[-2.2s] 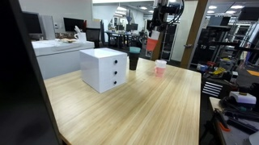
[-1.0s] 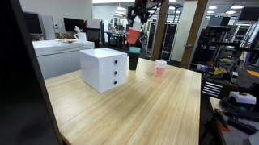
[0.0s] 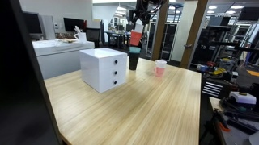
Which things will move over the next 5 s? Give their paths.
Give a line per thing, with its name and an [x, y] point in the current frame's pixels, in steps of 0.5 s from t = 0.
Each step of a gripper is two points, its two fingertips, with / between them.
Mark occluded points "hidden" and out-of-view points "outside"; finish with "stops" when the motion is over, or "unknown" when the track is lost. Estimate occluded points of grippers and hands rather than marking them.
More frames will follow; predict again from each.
red cup with nested white cup: [136, 35] [137, 38] [137, 41] [138, 44] [138, 47] stops
gripper: [142, 31]/[134, 30] [143, 33]/[135, 32] [142, 36]/[134, 35] [142, 39]/[135, 39] [144, 40]/[134, 41] [145, 38]/[135, 39] [149, 31]/[139, 32] [158, 37]/[149, 38] [163, 47]/[154, 48] [168, 58]/[160, 61] [170, 64]/[162, 67]

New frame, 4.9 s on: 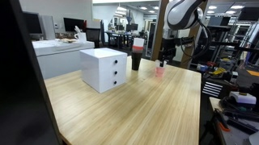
pink cup with nested clear cup: [160, 68] [160, 69] [160, 69] [160, 67] [159, 66] [160, 56] [160, 43] [153, 37] [146, 31] [140, 26] [140, 28]
gripper: [170, 64]/[162, 67] [169, 65]/[161, 69] [167, 66]/[160, 69] [164, 66]/[159, 69] [162, 64]/[157, 66] [167, 54]/[163, 56] [164, 40]/[159, 42] [157, 24]/[151, 23] [148, 21]/[142, 19] [144, 26]/[138, 25] [143, 29]/[137, 29]

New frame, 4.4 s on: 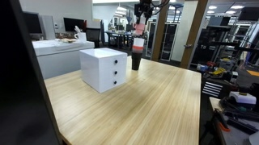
pink cup with nested clear cup: [140, 26] [140, 28] [140, 29] [140, 30] [139, 33] [139, 36] [138, 38] stops
gripper: [145, 25]/[138, 24] [143, 29]/[137, 29] [143, 29]/[137, 29] [144, 28]/[138, 28] [145, 29]/[138, 28] [145, 31]/[138, 30] [147, 30]/[137, 30] [149, 27]/[139, 26] [156, 22]/[147, 22] [165, 28]/[157, 27] [168, 28]/[160, 27]

